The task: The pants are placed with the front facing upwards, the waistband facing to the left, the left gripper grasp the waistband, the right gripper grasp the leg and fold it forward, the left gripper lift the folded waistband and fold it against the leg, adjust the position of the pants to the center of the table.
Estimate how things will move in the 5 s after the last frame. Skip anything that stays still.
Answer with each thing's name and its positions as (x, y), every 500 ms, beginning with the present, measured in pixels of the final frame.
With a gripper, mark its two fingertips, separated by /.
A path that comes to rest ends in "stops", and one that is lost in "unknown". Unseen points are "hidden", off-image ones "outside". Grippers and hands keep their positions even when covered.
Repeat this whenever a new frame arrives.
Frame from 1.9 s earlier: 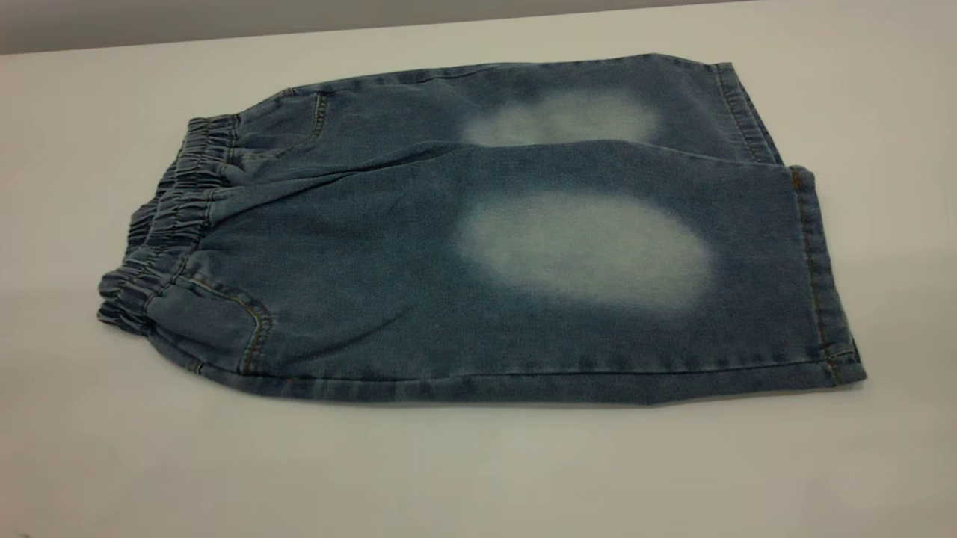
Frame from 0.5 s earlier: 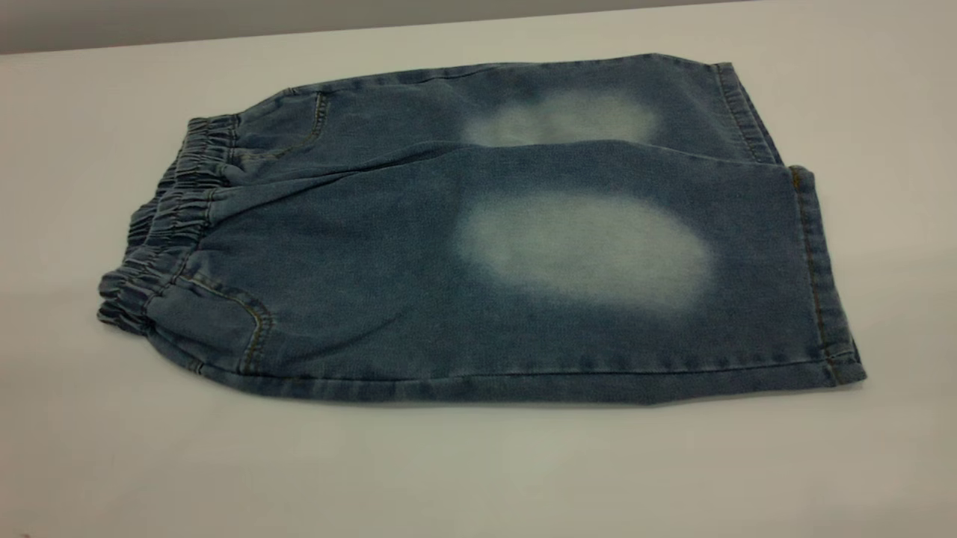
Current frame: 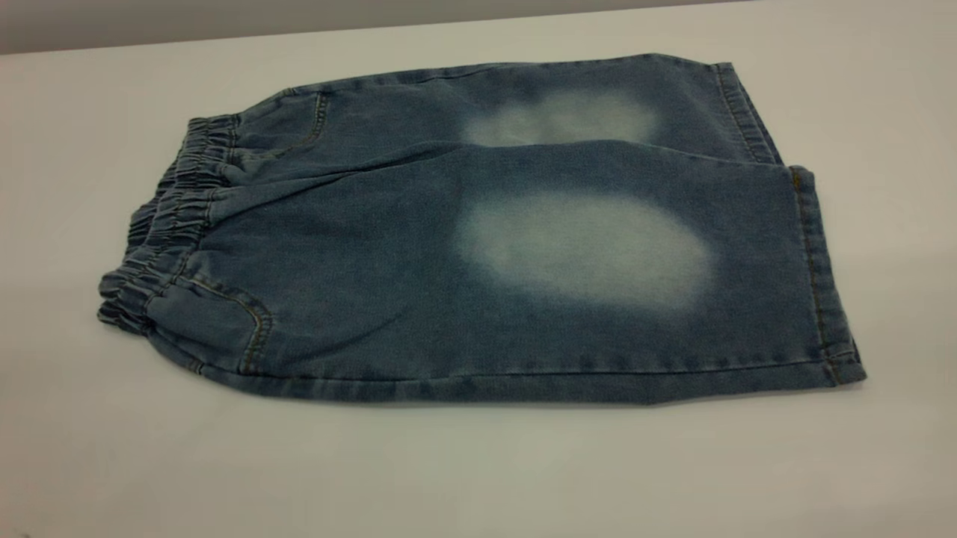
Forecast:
robot's left gripper: outside outside outside (12, 255)/(80, 228) (51, 314)/(115, 288) (96, 304)/(156, 279) (106, 309)/(166, 285) (128, 321)/(158, 308) (135, 304)/(150, 298) (137, 290)/(151, 285) (137, 291)/(151, 285)
robot's right gripper: outside outside outside outside outside outside outside outside outside (862, 254)/(930, 270) (786, 349)/(843, 364)

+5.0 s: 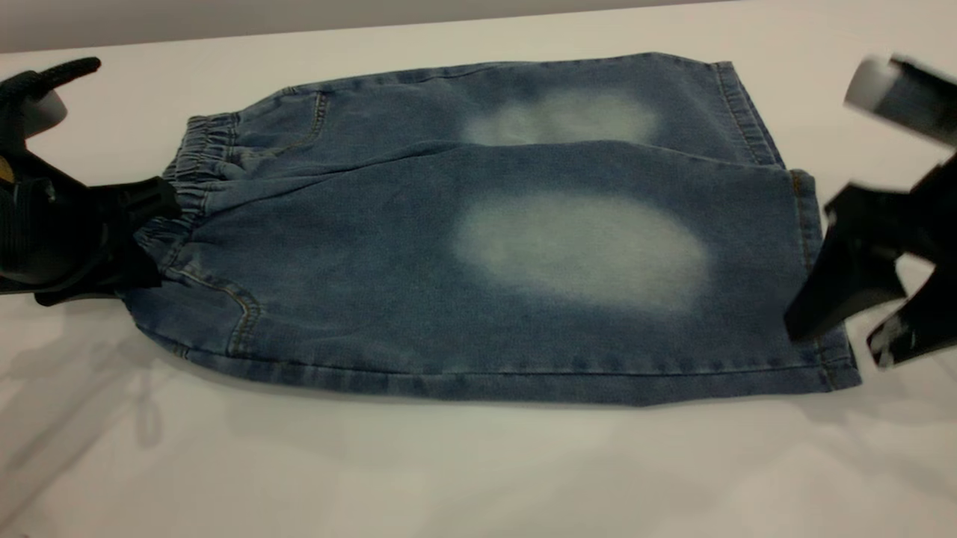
blue denim pants: (498, 233) (498, 233) (498, 233) (496, 232) (493, 231) (486, 224) (474, 198) (465, 165) (470, 137) (472, 117) (471, 103)
robot's left gripper: (137, 290)/(151, 285) (137, 291)/(151, 285) (137, 291)/(151, 285) (137, 290)/(151, 284) (137, 290)/(152, 284) (138, 285)/(153, 280) (113, 182)/(128, 177) (117, 119)/(131, 112) (140, 74)/(153, 66) (185, 72)/(197, 66) (208, 44)/(219, 38)
robot's right gripper: (786, 338)/(843, 354) (791, 385)/(848, 397) (755, 370)/(808, 386) (742, 354)/(770, 364) (763, 353)/(763, 354) (758, 278)/(759, 278) (730, 184)/(731, 184) (721, 97)/(722, 98) outside outside outside

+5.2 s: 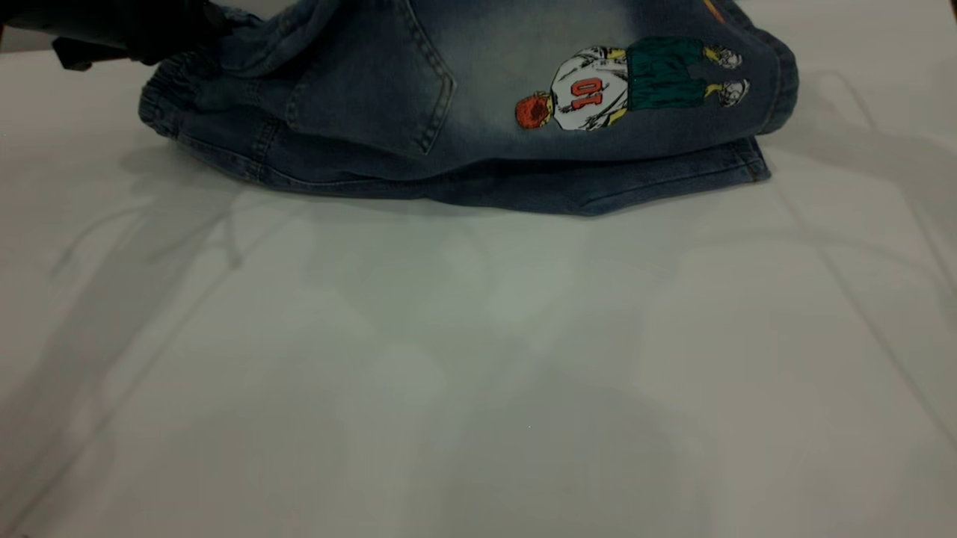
blue denim pants: (471, 97) (470, 97) (469, 97) (469, 97) (474, 109) (474, 109) (474, 109) (474, 109) (474, 107) (478, 105) (499, 102)
robot's left gripper: (220, 40)/(231, 34) (237, 32)/(249, 29) (242, 47)/(254, 44) (242, 46)/(254, 43) (227, 32)/(274, 20) (164, 27)/(218, 8) (81, 94)/(141, 74) (120, 150)/(174, 131) (155, 151)/(199, 132) (183, 135)/(191, 131) (242, 54)/(250, 51)
robot's right gripper: outside outside outside outside outside outside/(673, 5) (591, 0)/(628, 20) (586, 11)/(624, 29) (586, 12)/(624, 30) (540, 3)/(579, 21) (466, 28)/(511, 38)

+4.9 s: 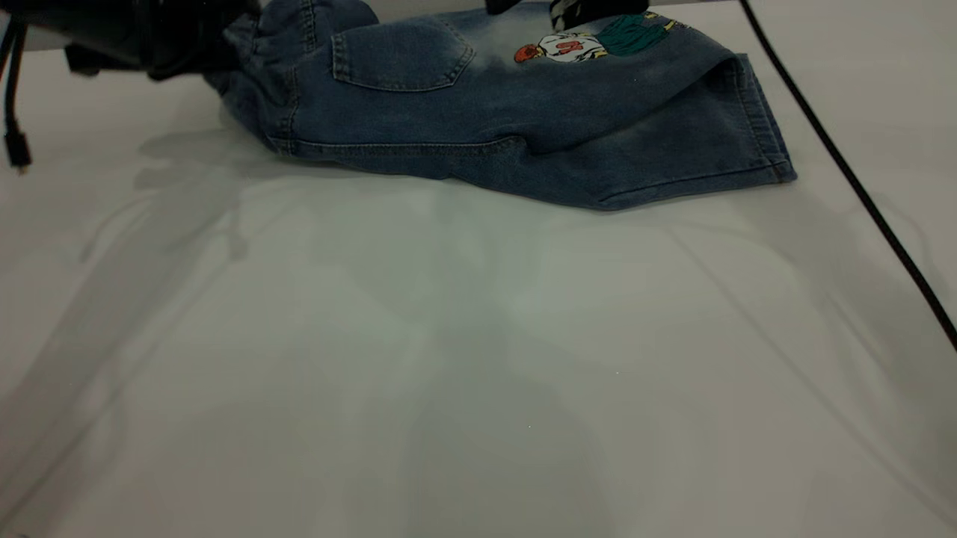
blue denim pants: (498, 102) (504, 102) (500, 117) (495, 132) (494, 144) (502, 145) (511, 146) (519, 147) (530, 151) (547, 163) (562, 173)
robot's left gripper: (230, 68)/(239, 65) (257, 17)/(267, 16) outside outside outside outside outside outside outside (621, 52)/(631, 56) (665, 146)/(679, 152)
robot's right gripper: (477, 14)/(521, 25) (436, 75)/(481, 85) (420, 117)/(462, 129) (328, 157)/(375, 165) (433, 68)/(477, 74) (570, 139)/(616, 129) (566, 145)/(612, 136) (615, 26)/(663, 11) outside outside outside

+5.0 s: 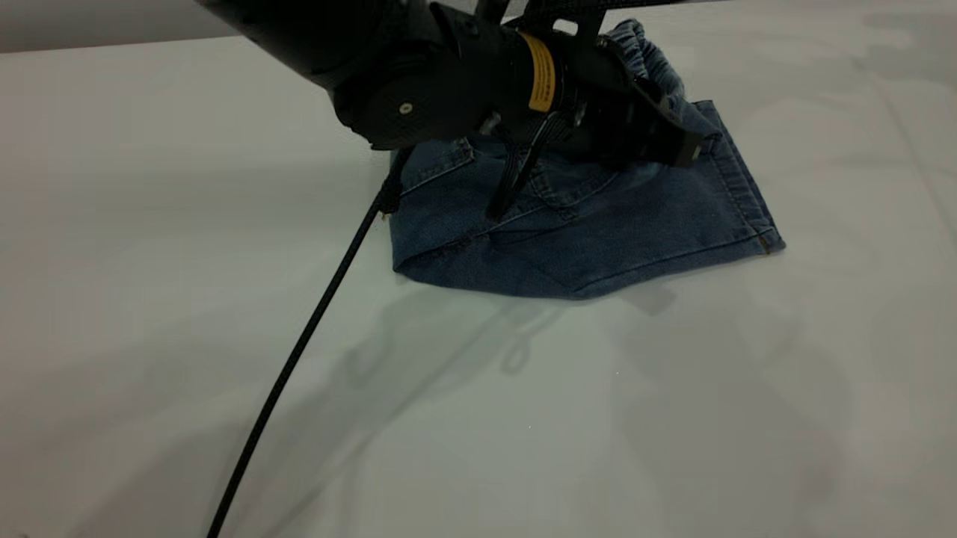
robot's left gripper: (665, 146)/(679, 152) (666, 89)/(730, 95) outside (492, 69)/(549, 104) (531, 144)/(578, 181) (533, 156)/(571, 199) (505, 166)/(528, 216) (503, 76)/(540, 121) outside outside outside

